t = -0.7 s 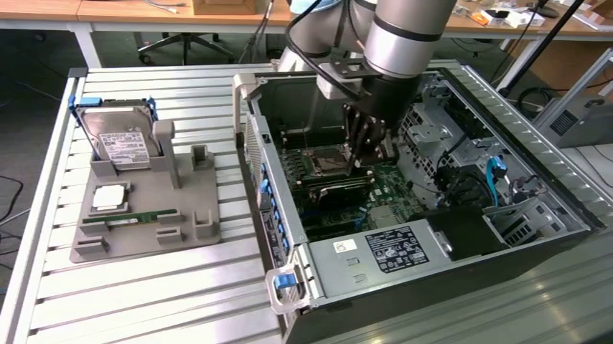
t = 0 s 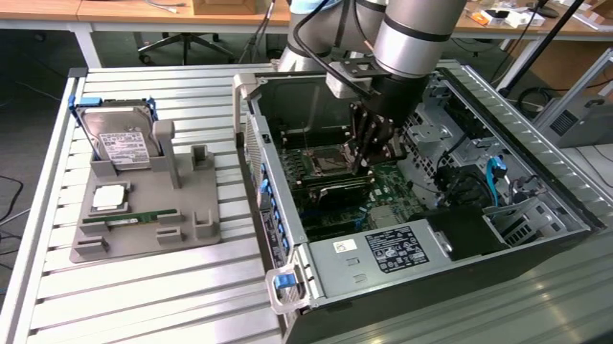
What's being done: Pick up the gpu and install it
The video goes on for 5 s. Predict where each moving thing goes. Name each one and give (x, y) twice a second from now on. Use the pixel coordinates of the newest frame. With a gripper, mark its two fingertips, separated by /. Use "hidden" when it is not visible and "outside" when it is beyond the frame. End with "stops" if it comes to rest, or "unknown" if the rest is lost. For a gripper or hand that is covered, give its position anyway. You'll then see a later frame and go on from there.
gripper: (359, 168)/(360, 168) (359, 168)/(360, 168) (349, 170)/(350, 170) (336, 172)/(336, 173) (324, 175)/(324, 175) (316, 179)/(316, 179) (312, 182)/(312, 182) (309, 185)/(309, 185) stops

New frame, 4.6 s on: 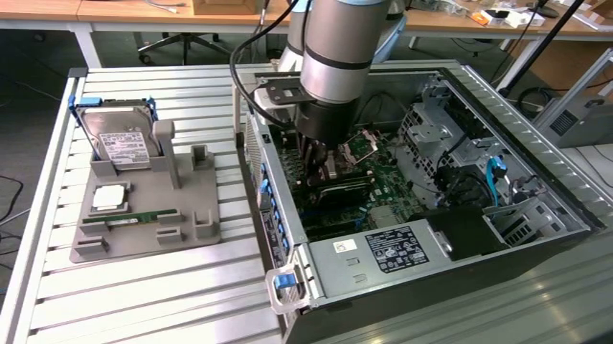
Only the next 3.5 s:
gripper: (306, 187)/(306, 187) (306, 188)/(306, 189) (306, 189)/(306, 189) (306, 188)/(306, 188) (307, 185)/(307, 185) (316, 182)/(316, 182) (328, 179)/(329, 180) (343, 176)/(343, 176)

